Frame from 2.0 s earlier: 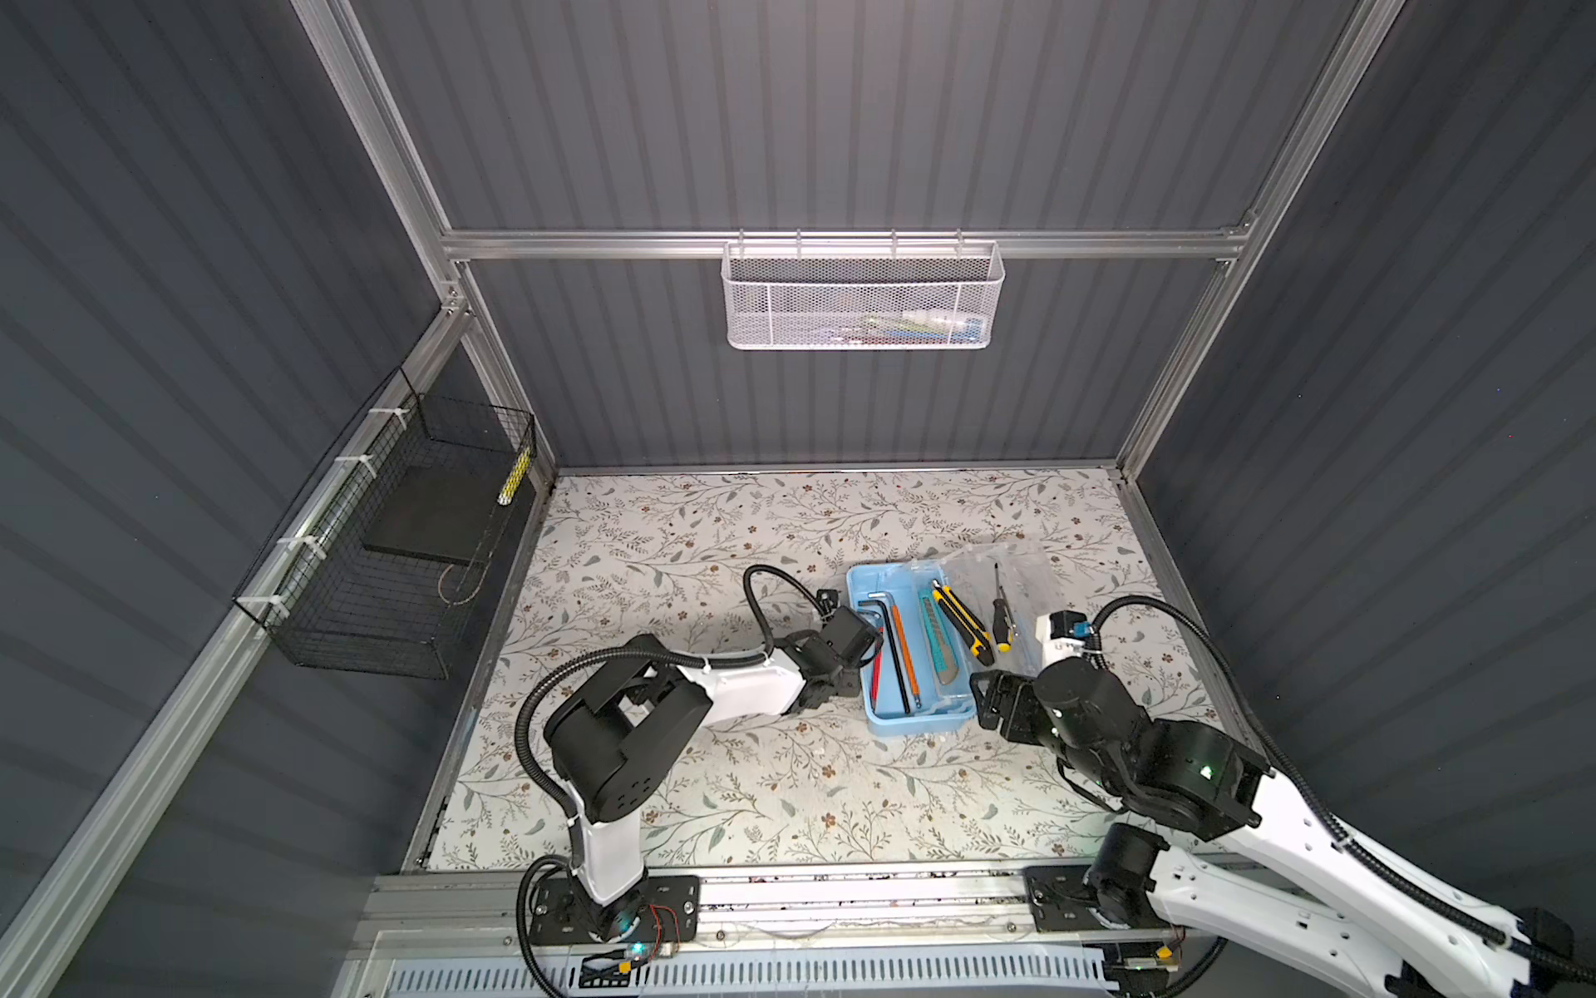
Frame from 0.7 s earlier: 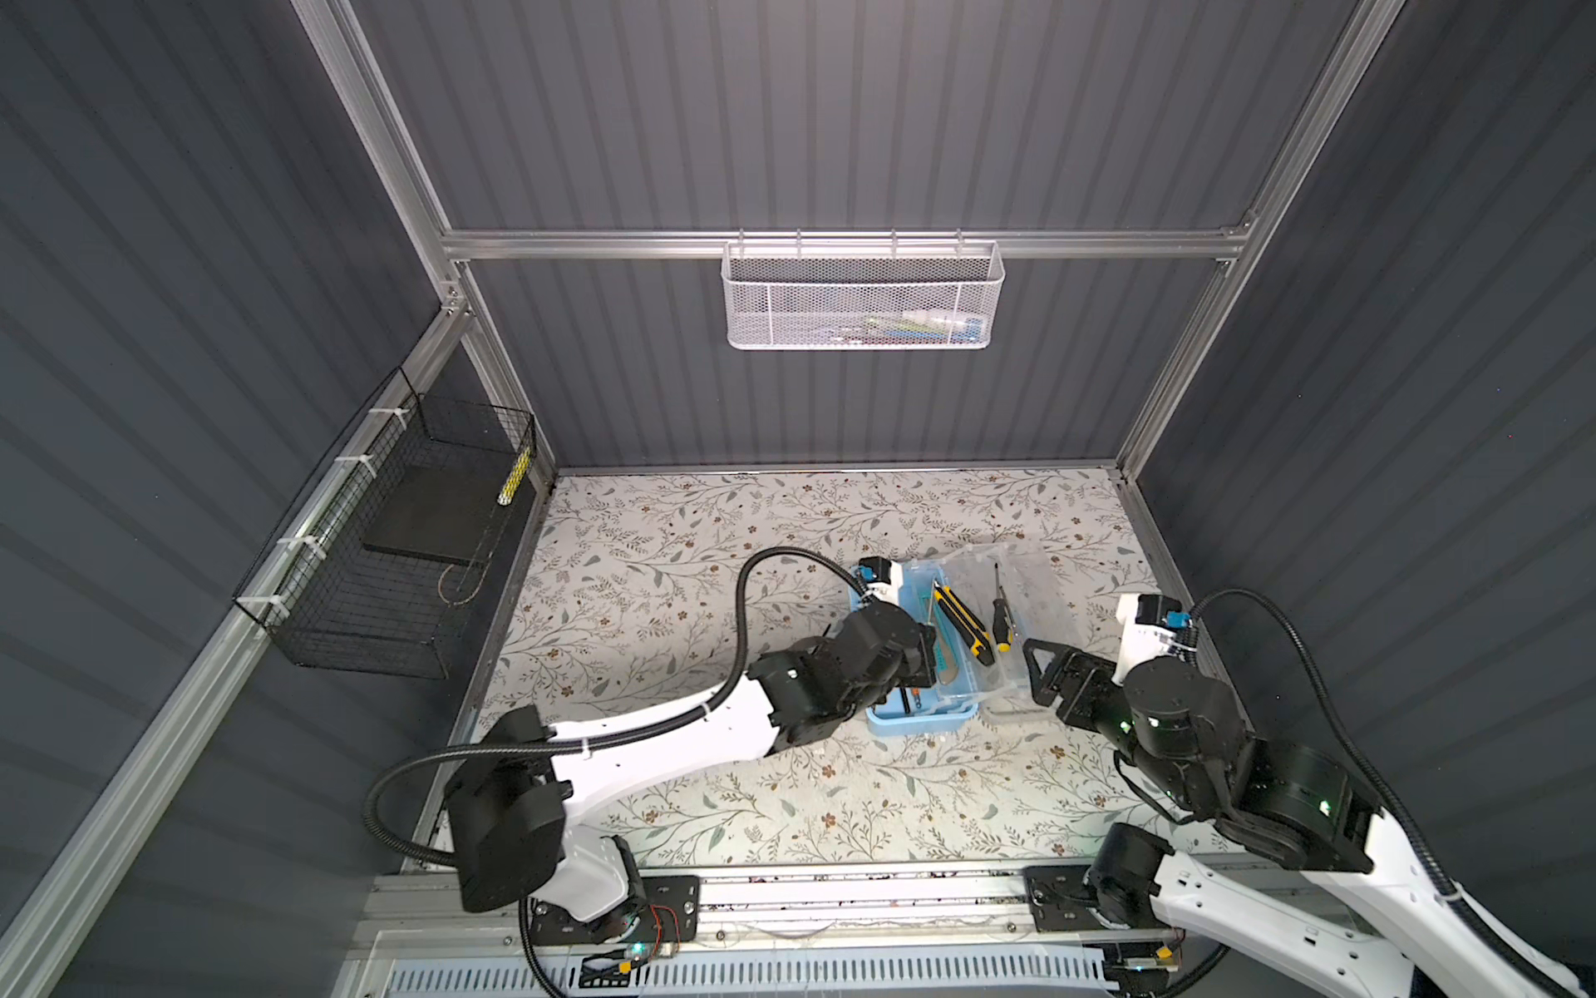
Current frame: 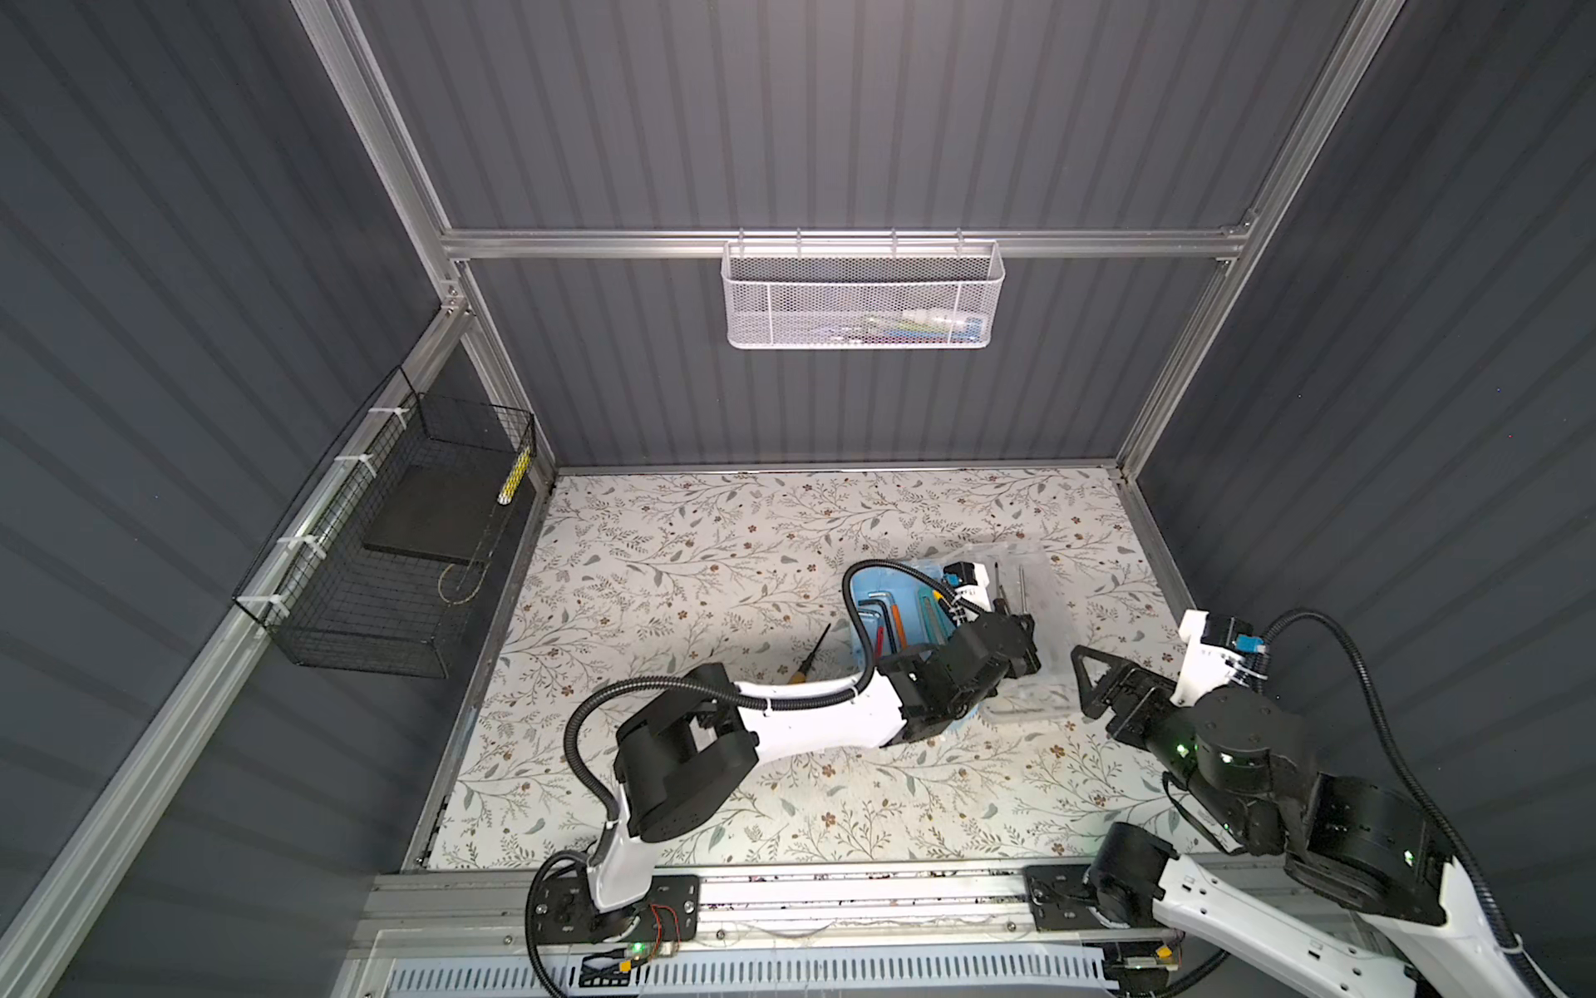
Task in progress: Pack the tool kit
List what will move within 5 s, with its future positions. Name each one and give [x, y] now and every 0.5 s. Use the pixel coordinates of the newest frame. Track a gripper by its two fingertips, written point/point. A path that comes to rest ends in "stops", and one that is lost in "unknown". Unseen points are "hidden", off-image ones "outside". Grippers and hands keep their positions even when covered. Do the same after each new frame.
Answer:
robot's left gripper: [1021, 622]/[1030, 620] [1038, 607]/[1047, 604] [1038, 615]/[1047, 612] [1037, 616]/[1054, 609] [1035, 606]/[1059, 601] [927, 551]/[962, 552] [780, 631]/[811, 638] [795, 667]/[821, 675] [786, 675]/[812, 682] stops
robot's right gripper: [1074, 650]/[1124, 670] [1086, 654]/[1137, 675] [1086, 655]/[1137, 676] [1084, 657]/[1136, 679] [1083, 658]/[1136, 679] [1044, 664]/[1103, 677] [1005, 681]/[1062, 690] stops

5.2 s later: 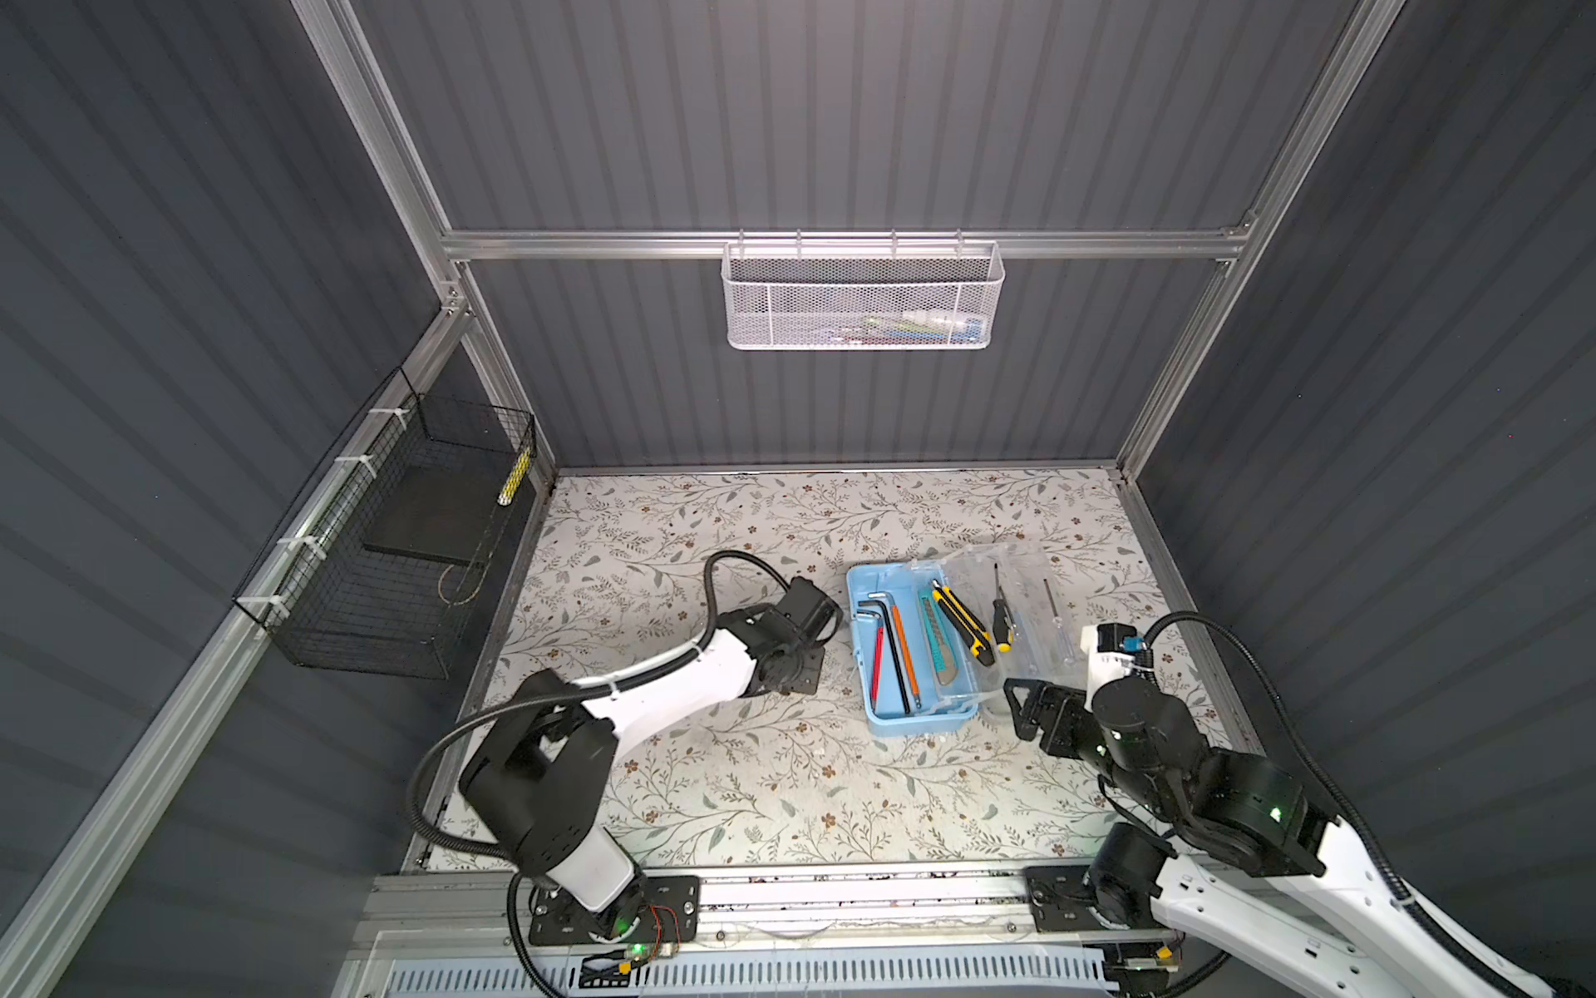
orange-handled screwdriver: hidden [885, 579] [967, 579] [1010, 579] [1025, 587] [1031, 593] [1040, 602] [1042, 616] stops
robot's left gripper: [787, 664]/[799, 667] [883, 610]/[895, 608] [969, 609]/[980, 605] [1012, 608]/[1023, 605] [1029, 611]/[1039, 607] [1034, 620]/[1044, 616] [1045, 625]/[1055, 621] [1043, 627]/[1057, 622] [1045, 622]/[1063, 617] [939, 524]/[966, 523] [825, 558]/[853, 557]
robot's right gripper: [1006, 683]/[1060, 693] [1035, 670]/[1084, 685] [1058, 668]/[1106, 686] [1063, 672]/[1113, 689] [1061, 674]/[1111, 691] [1061, 676]/[1112, 693] [1061, 677]/[1111, 695] [1064, 676]/[1114, 695] [1071, 671]/[1123, 690] [1112, 669]/[1172, 690] [1054, 669]/[1117, 688]

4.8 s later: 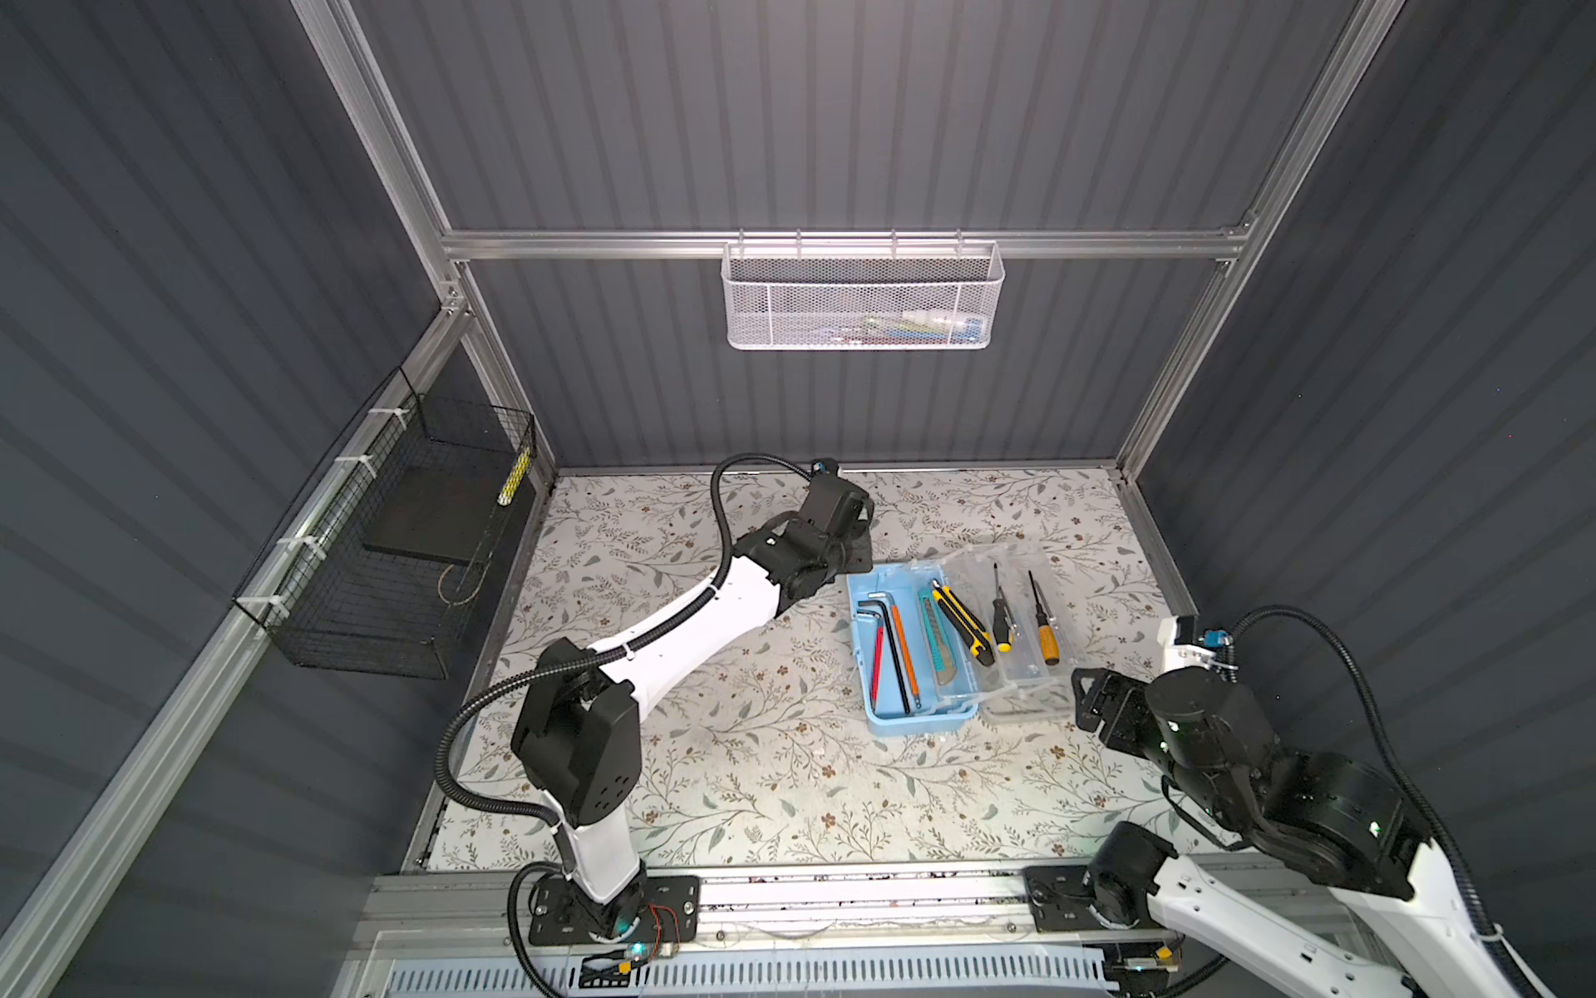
blue toolbox with clear lid: [953, 639] [953, 639] [953, 639] [953, 639] [953, 639] [953, 639] [953, 639] [943, 640] [920, 639] [905, 634] [905, 634]
orange-handled screwdriver: [1042, 621] [1042, 621] [1042, 621] [1042, 621] [1042, 621] [1042, 621] [1042, 621] [1030, 628] [1003, 631] [985, 616] [985, 616]
robot's left gripper: [838, 540]/[867, 538] [818, 610]/[849, 612] [831, 624]/[863, 628] [829, 631]/[860, 635] [800, 636]/[830, 638] [827, 592]/[859, 593] [839, 584]/[862, 586] [843, 578]/[851, 578] [816, 567]/[819, 567] [799, 571]/[802, 570] [799, 571]/[802, 570]
robot's right gripper: [1074, 673]/[1138, 693] [1024, 666]/[1085, 683] [1015, 663]/[1073, 679] [1012, 659]/[1070, 675] [1012, 663]/[1069, 679] [1013, 662]/[1070, 679] [1013, 662]/[1071, 678] [1013, 668]/[1071, 686] [1051, 674]/[1103, 703] [1030, 702]/[1060, 726] [1021, 695]/[1042, 713]

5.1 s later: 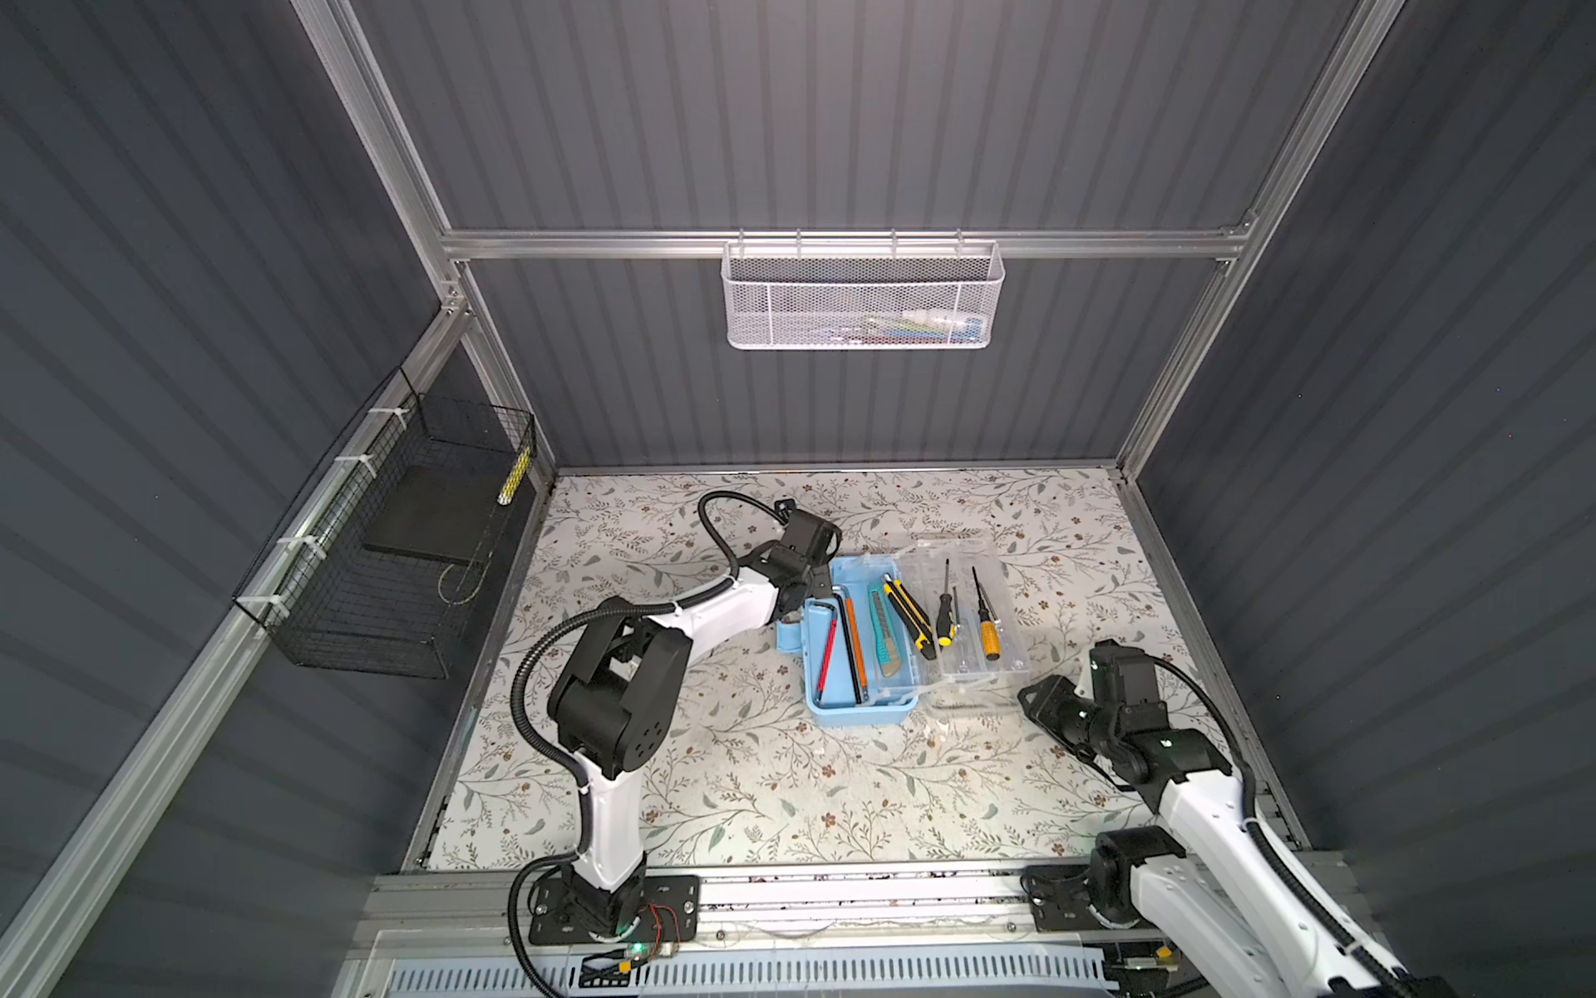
orange-handled screwdriver: [985, 616] [985, 616] [985, 616] [990, 615] [974, 618] [944, 619] hidden hidden hidden hidden hidden
robot's left gripper: [799, 571]/[802, 570] [800, 571]/[802, 570] [801, 570]/[805, 569] [821, 579]/[824, 579] [833, 582]/[836, 582] [829, 580]/[832, 579] [835, 584]/[838, 584] [822, 585]/[834, 583] [799, 541]/[824, 538] [786, 616]/[817, 615] [796, 642]/[819, 638]
robot's right gripper: [1020, 694]/[1040, 711] [1015, 695]/[1028, 706] [1018, 693]/[1022, 696] [1057, 677]/[1062, 680] [1049, 660]/[1055, 661] [989, 640]/[996, 640] [903, 643]/[933, 640] [905, 640]/[938, 640] [905, 641]/[937, 643] [884, 656]/[916, 657] [881, 661]/[912, 661]

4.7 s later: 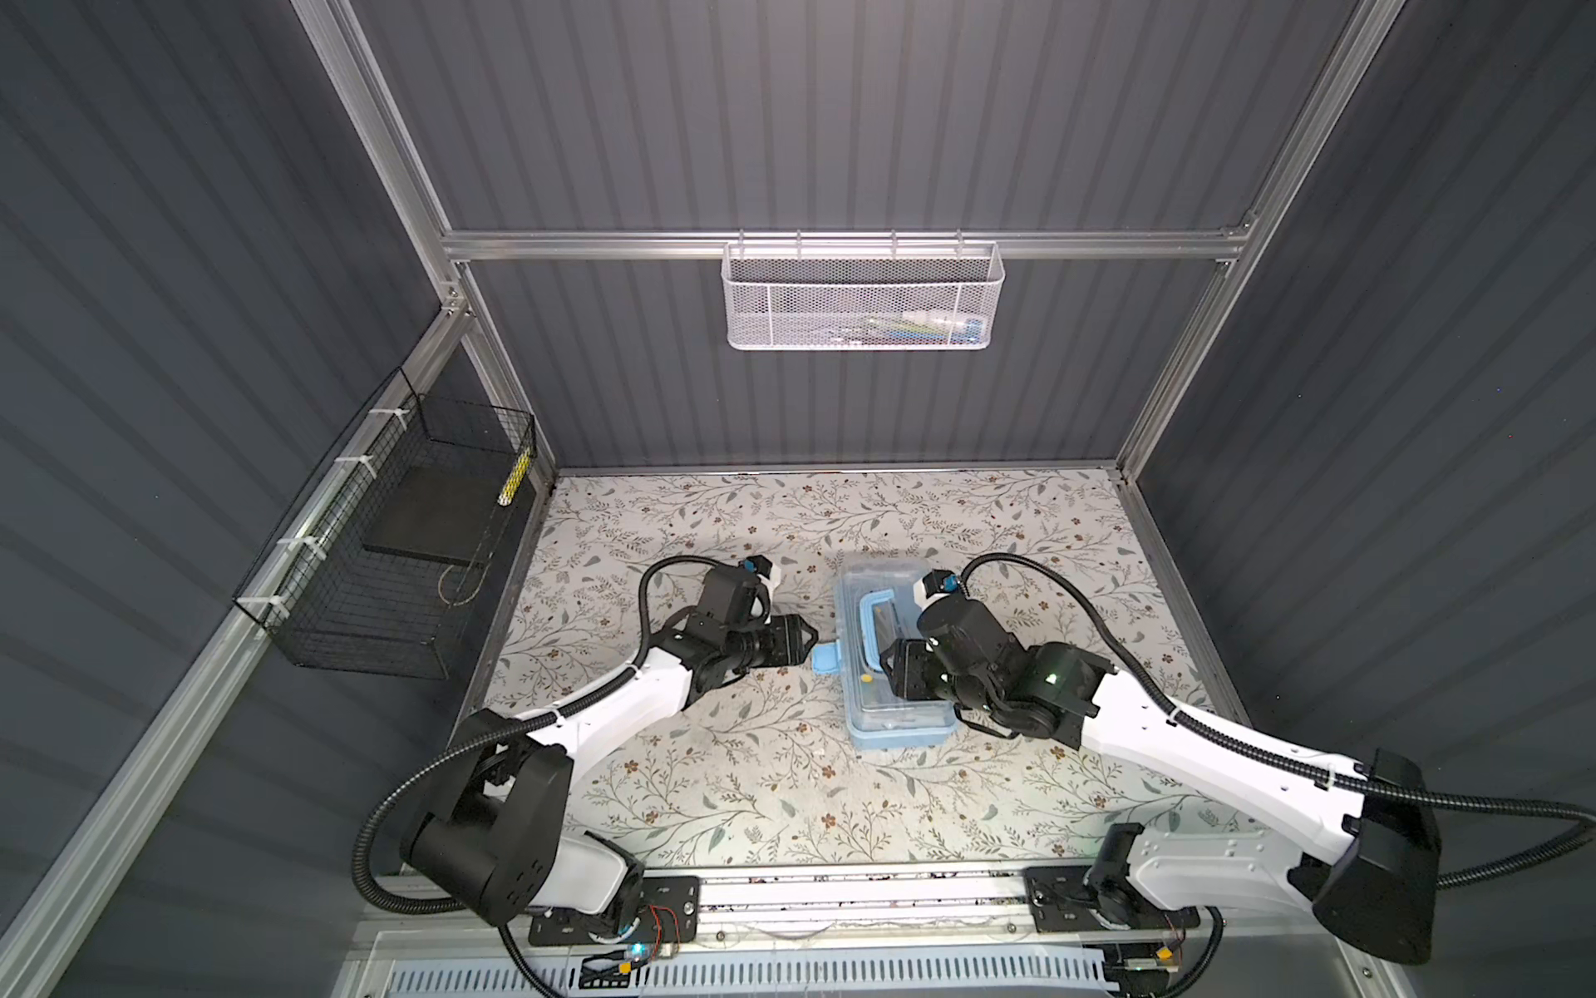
robot's left gripper: [786, 637]/[815, 634] [801, 646]/[822, 641] [807, 653]/[822, 649] [815, 652]/[826, 648] [820, 653]/[824, 651] [817, 653]/[822, 651] [821, 645]/[829, 641] [828, 644]/[838, 639] stops

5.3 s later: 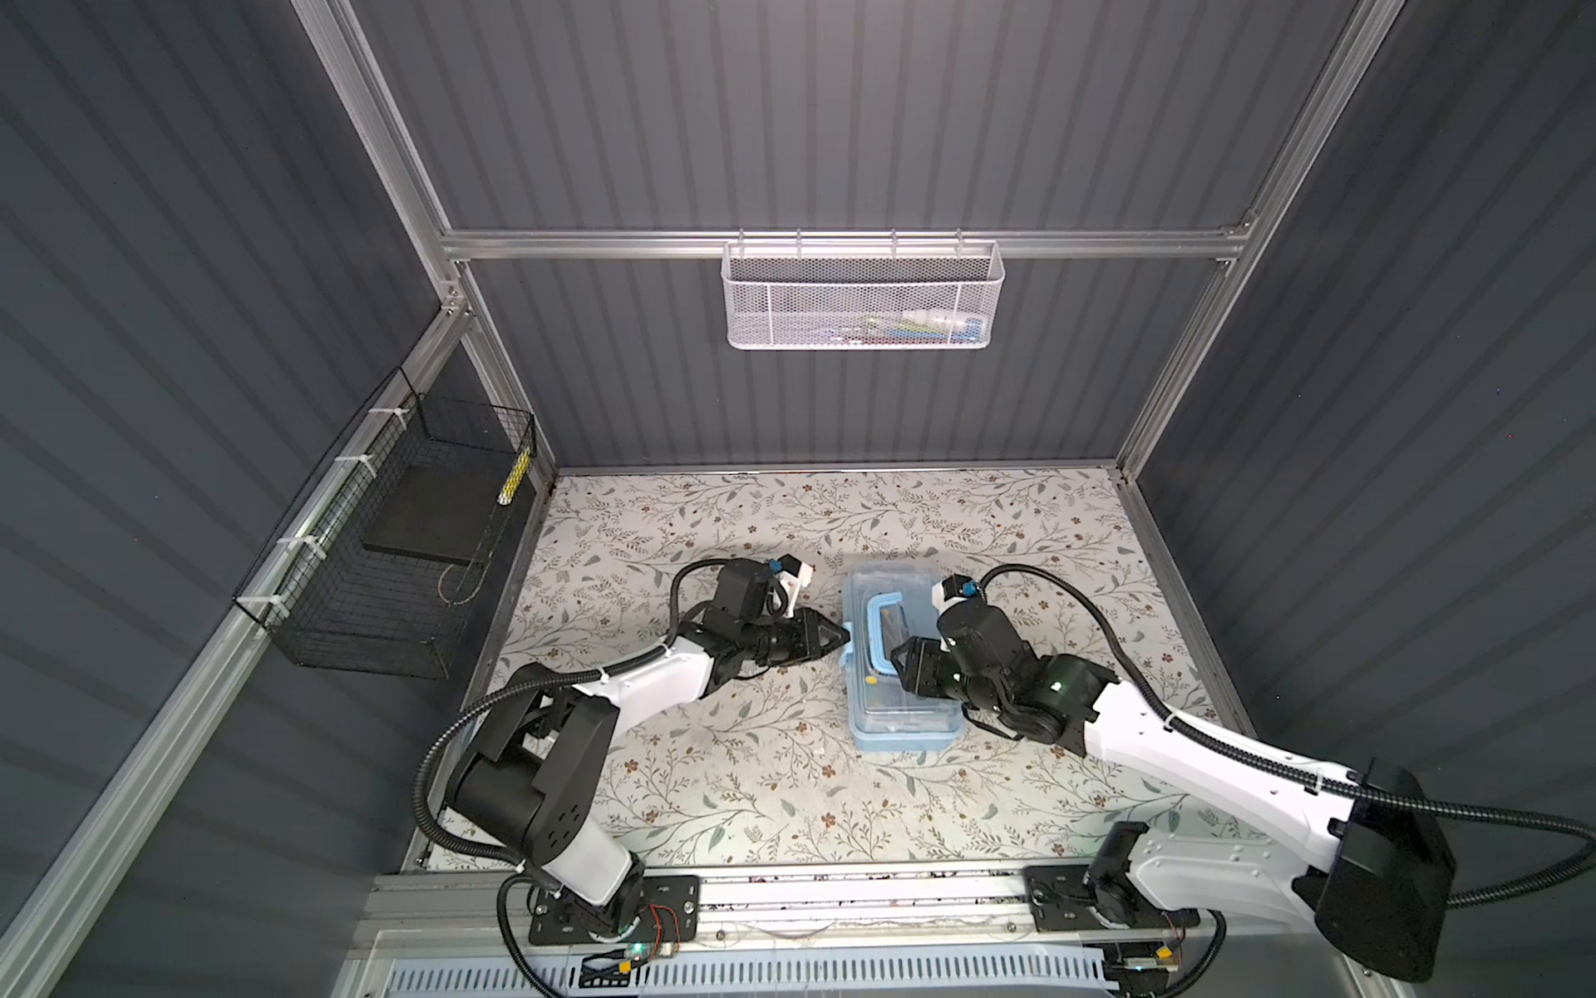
robot's left gripper: [840, 641]/[850, 639] [838, 649]/[847, 647] [841, 654]/[849, 652] [840, 652]/[851, 649] [846, 653]/[855, 650] [846, 652]/[853, 649] [859, 654]/[865, 651] [860, 650]/[865, 646] [862, 653]/[868, 648] [836, 627]/[865, 620] [770, 615]/[809, 609]
robot's right gripper: [891, 657]/[921, 660] [889, 654]/[918, 658] [888, 653]/[918, 657] [888, 654]/[918, 658] [875, 662]/[900, 666] [864, 661]/[888, 664] [860, 663]/[883, 665] [859, 650]/[881, 652] [856, 649]/[875, 650] [875, 633]/[902, 636] [985, 651]/[1028, 669]

